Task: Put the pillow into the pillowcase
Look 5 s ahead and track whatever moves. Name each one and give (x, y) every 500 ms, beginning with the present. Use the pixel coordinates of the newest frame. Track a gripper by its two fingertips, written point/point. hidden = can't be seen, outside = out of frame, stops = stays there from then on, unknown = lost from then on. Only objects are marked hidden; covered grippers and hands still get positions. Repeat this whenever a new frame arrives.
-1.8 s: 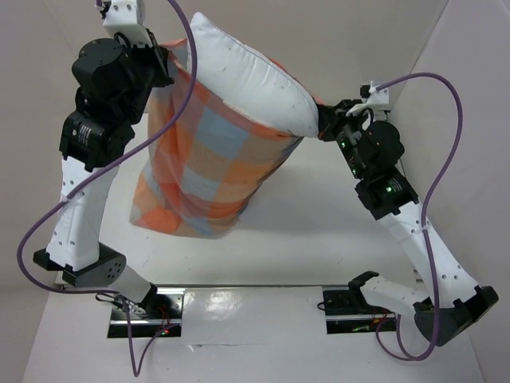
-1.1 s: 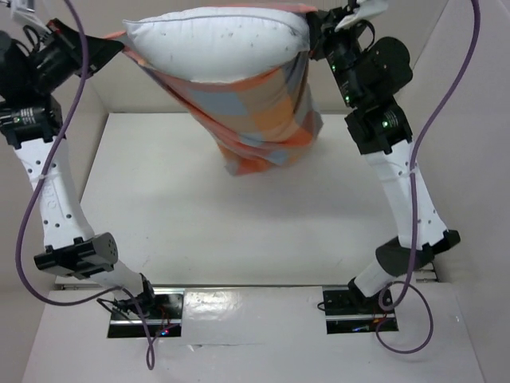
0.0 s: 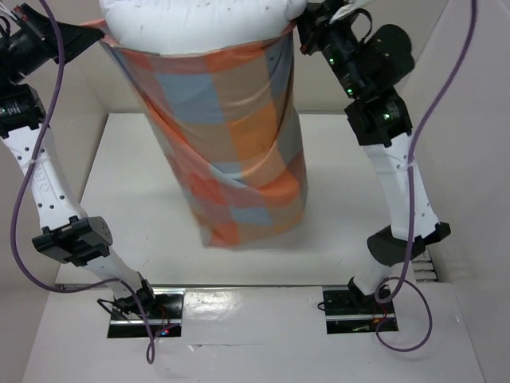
white pillow: (222, 105) (207, 108) (208, 104) (219, 99) (230, 108) (227, 104) (223, 111) (209, 92) (207, 139) hidden hidden
orange and blue checked pillowcase: (224, 124) (208, 124) (208, 116) (218, 114) (231, 123) (225, 113) (219, 122) (208, 103) (200, 147) (232, 200) (250, 217)
robot's left gripper: (99, 30)/(99, 30) (91, 34)/(91, 34) (96, 25)/(96, 25) (96, 14)/(96, 14) (140, 60)/(140, 60) (77, 13)/(77, 13) (146, 62)/(146, 62) (92, 5)/(92, 5) (148, 106)/(148, 106) (168, 111)/(166, 130) (182, 134)/(194, 131)
robot's right gripper: (296, 0)/(296, 0) (300, 10)/(300, 10) (315, 11)/(315, 11) (318, 13)/(318, 13) (330, 54)/(330, 54) (337, 14)/(337, 14) (306, 84)/(306, 84) (312, 12)/(312, 12) (308, 117)/(308, 117) (334, 135)/(334, 135) (325, 148)/(346, 160)

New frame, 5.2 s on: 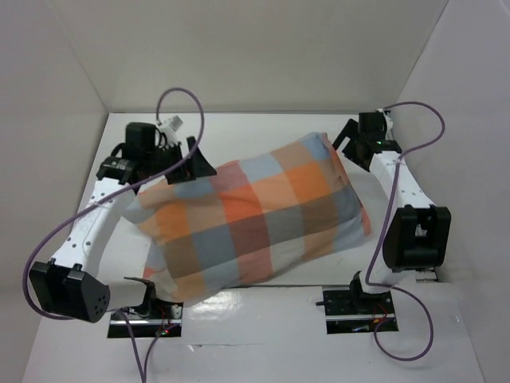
orange and blue checked pillowcase: (250, 217) (250, 213) (215, 179) (212, 174) (209, 168) (209, 168) (215, 173) (210, 180) stops
robot's left gripper: (196, 177)/(216, 172) (223, 185)/(223, 185) (197, 126)/(214, 125) (256, 180)/(274, 190) (258, 223)/(275, 235) (260, 227)/(260, 227) (276, 222)/(281, 224) (273, 220)/(292, 231) (257, 236)/(273, 248) (260, 236)/(260, 236) (269, 232)/(269, 232)
robot's right gripper: (337, 148)/(359, 163) (338, 194)/(339, 195) (287, 200)/(296, 202) (321, 201)/(325, 204) (324, 205)/(332, 214) (320, 208)/(328, 217) (288, 209)/(294, 215) (283, 206)/(291, 214) stops

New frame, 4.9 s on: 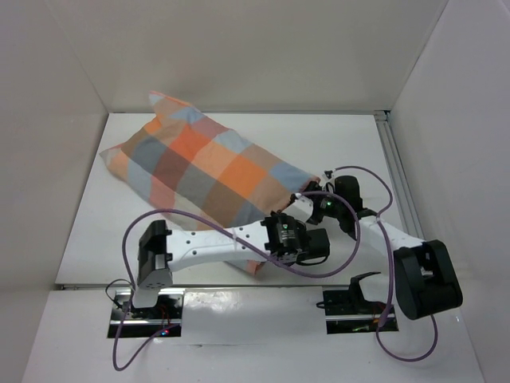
orange and blue checked pillowcase: (210, 180) (212, 174) (211, 173) (186, 157) (184, 156) (184, 156) (184, 156) (184, 156) (183, 151) (182, 149) (173, 159)
robot's left gripper: (264, 234)/(264, 234) (283, 222)/(283, 222) (297, 228)/(297, 228) (323, 200)/(323, 200) (239, 198)/(262, 210) (226, 210)/(245, 220) (225, 212)/(235, 217) (235, 205)/(235, 205) (248, 194)/(248, 194) (261, 197)/(261, 197) (278, 178)/(278, 178)
robot's right gripper: (284, 207)/(292, 214) (291, 218)/(292, 219) (263, 214)/(265, 215) (244, 185)/(245, 186) (280, 186)/(293, 196) (306, 203)/(322, 216) (307, 203)/(323, 216) (304, 206)/(320, 219) (267, 202)/(267, 202) (233, 191)/(233, 191) (227, 172)/(227, 172)

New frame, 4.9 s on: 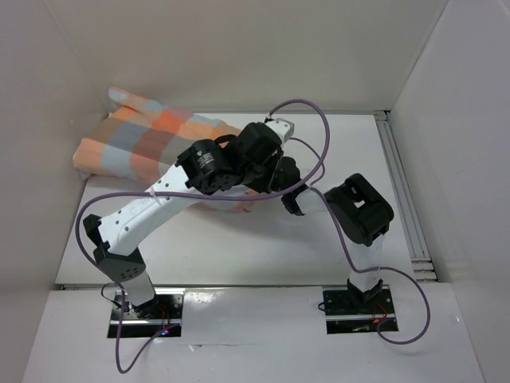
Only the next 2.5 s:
orange and blue checked pillowcase: (174, 151) (170, 188) (171, 199) (174, 198) (175, 198) (199, 194)
robot's left gripper: (273, 183)/(273, 183) (296, 192)/(296, 192) (301, 179)/(324, 190) (197, 121)/(221, 120) (121, 189)/(144, 177) (138, 182)/(157, 170)
robot's right gripper: (227, 179)/(227, 179) (227, 179)/(227, 179) (249, 181)/(255, 186) (302, 171)/(319, 182) (237, 162)/(258, 158) (255, 167)/(255, 167)

